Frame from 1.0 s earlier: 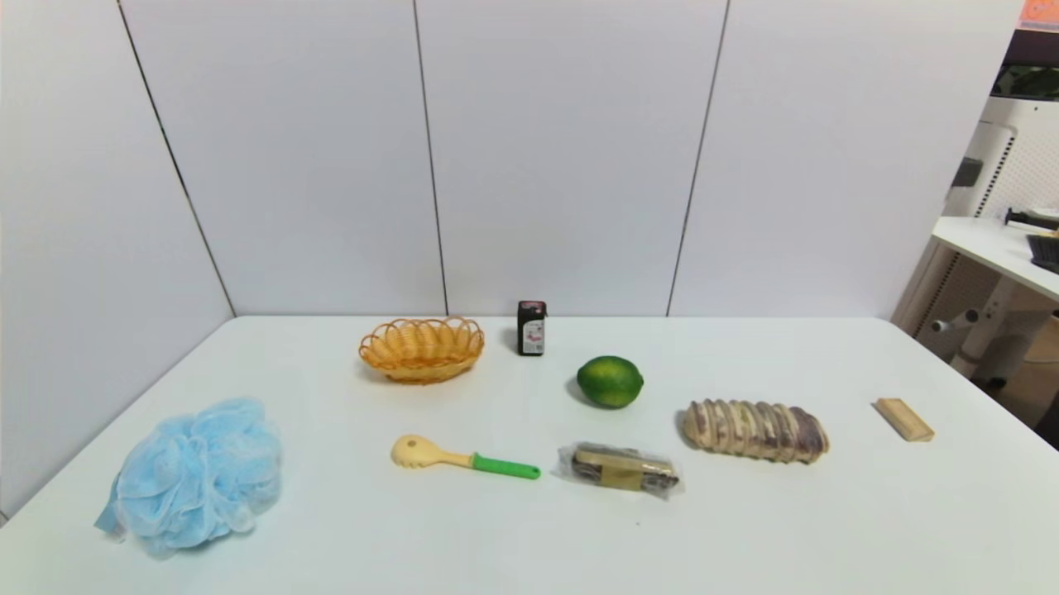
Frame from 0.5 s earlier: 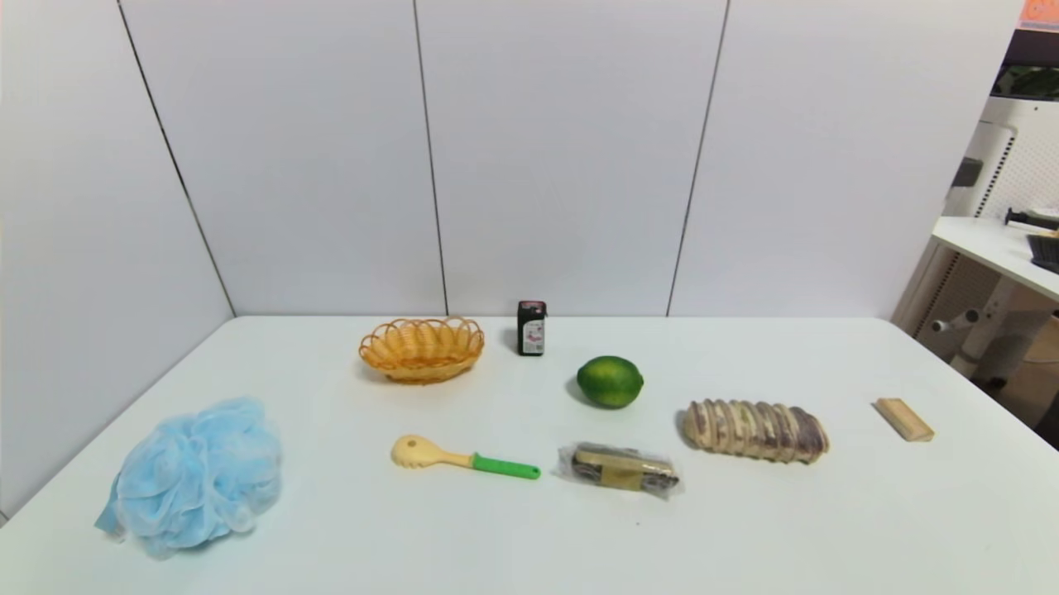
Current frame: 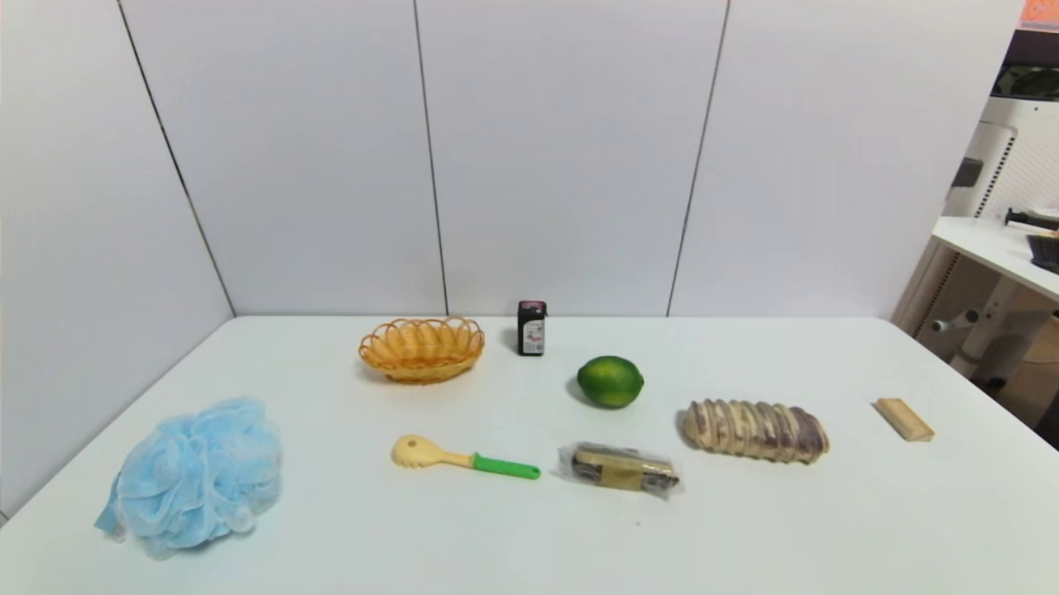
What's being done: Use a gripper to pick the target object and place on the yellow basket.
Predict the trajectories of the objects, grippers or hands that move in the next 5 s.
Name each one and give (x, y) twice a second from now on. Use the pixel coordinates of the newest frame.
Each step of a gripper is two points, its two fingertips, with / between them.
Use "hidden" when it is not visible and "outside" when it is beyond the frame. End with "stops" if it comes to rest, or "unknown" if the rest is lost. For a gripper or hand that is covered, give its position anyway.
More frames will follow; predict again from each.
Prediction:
blue mesh bath sponge: (197, 474) (197, 474) (197, 474) (197, 474) (197, 474) (201, 477) (205, 474) (210, 473) (215, 471) (227, 380) (324, 255)
robot's left gripper: outside outside/(2, 247) (53, 279)/(174, 283) (77, 400)/(190, 409) (99, 426)/(206, 432) (135, 447)/(233, 452) (164, 448)/(256, 452) (179, 458)/(266, 463) (204, 459)/(245, 461) (214, 358)/(251, 364) (318, 237)/(344, 249)

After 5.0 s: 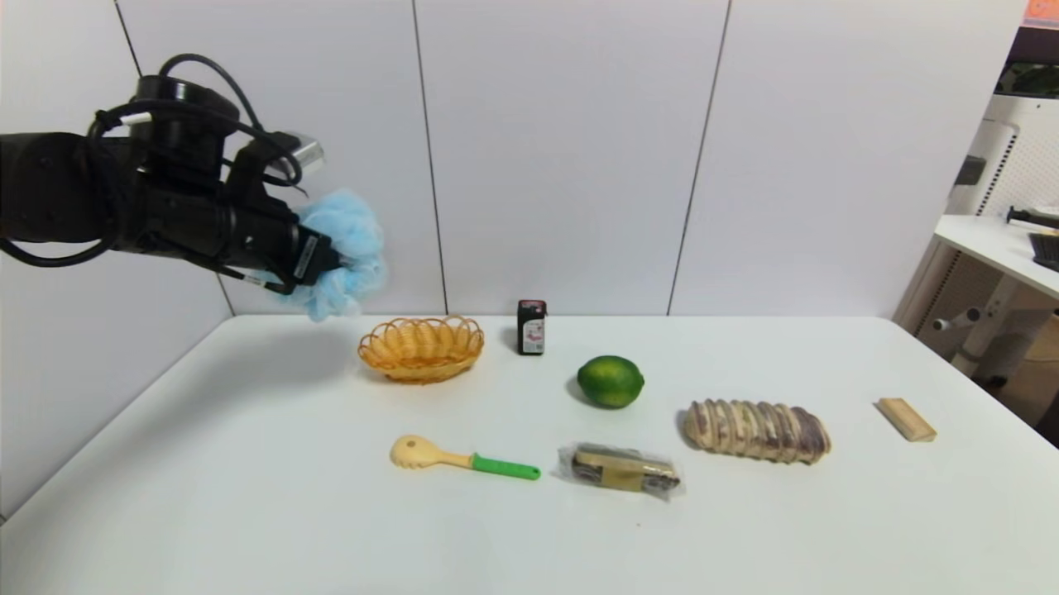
blue mesh bath sponge: (324, 255) (387, 274) (410, 299) (424, 307) stops
robot's left gripper: (318, 237)/(344, 249) (383, 260)/(404, 270) (397, 272)/(429, 288) (397, 263)/(439, 283) (356, 193)/(414, 215) (84, 65)/(201, 88) outside/(71, 321) outside outside stops

